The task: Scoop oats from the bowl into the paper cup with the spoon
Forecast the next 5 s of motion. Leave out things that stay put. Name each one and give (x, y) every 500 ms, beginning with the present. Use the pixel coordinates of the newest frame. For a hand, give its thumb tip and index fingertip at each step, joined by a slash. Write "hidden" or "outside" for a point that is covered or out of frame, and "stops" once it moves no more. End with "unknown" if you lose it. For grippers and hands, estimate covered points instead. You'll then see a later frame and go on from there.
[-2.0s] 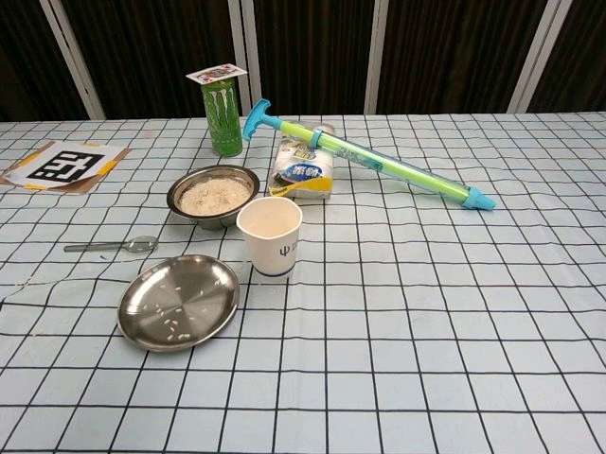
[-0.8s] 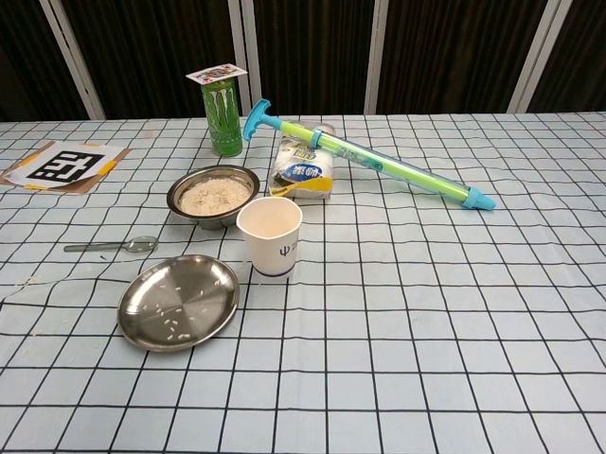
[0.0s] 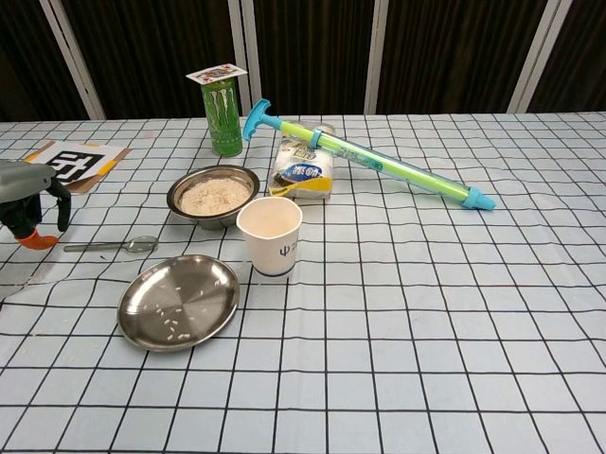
clear plastic spoon: (114, 246) (114, 246) (114, 246) (114, 248) (113, 235) (125, 203) (153, 169) (178, 158) (189, 147) (200, 152) (203, 161)
five-fingered robot hand: (57, 241)/(62, 230) (73, 247)/(76, 236) (80, 254)/(83, 243) (85, 253)/(86, 246) (83, 238)/(85, 232) (94, 202)/(97, 195) (124, 158)/(129, 152) (151, 136)/(158, 131) (166, 117)/(174, 114) (182, 123)/(191, 120) (189, 131)/(198, 129)

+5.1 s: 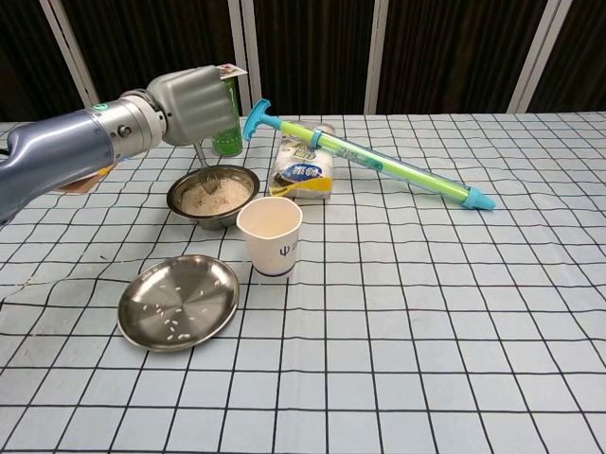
clear plastic spoon: (204, 163) (207, 177) (197, 189) (190, 194) (187, 189) (178, 184) (167, 177) (162, 176) (172, 171) (200, 164) (227, 174)
five-fingered robot hand: (190, 133)/(199, 131) (193, 149)/(202, 147) (176, 175)/(184, 171) (167, 184)/(172, 178) (162, 176)/(165, 171) (147, 174)/(150, 167) (134, 169)/(137, 163) (129, 169)/(131, 162) (140, 166)/(142, 159) (166, 157)/(169, 150) (195, 163)/(197, 156)

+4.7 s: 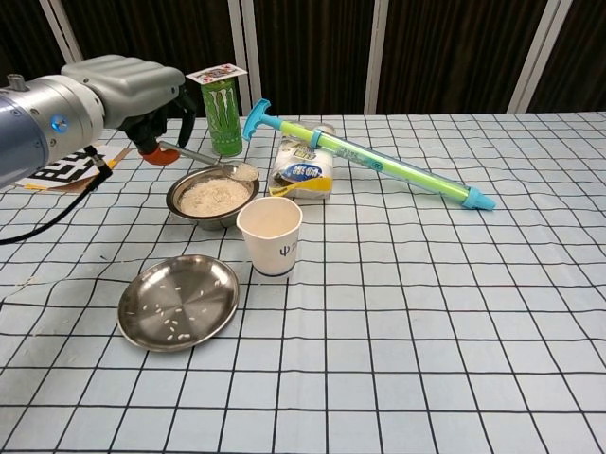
clear plastic spoon: (212, 162) (237, 183) (239, 180) (242, 178) (250, 177) (262, 177) (267, 172) (262, 173) (210, 164) (132, 236) (138, 278)
five-fingered robot hand: (179, 154)/(181, 147) (205, 169)/(208, 162) (210, 159)/(215, 153) (215, 149)/(221, 143) (227, 138)/(236, 133) (250, 135)/(261, 132) (258, 129)/(269, 126) (248, 131)/(259, 127) (180, 141)/(187, 135) (97, 226)/(102, 217) (109, 273)/(114, 265)

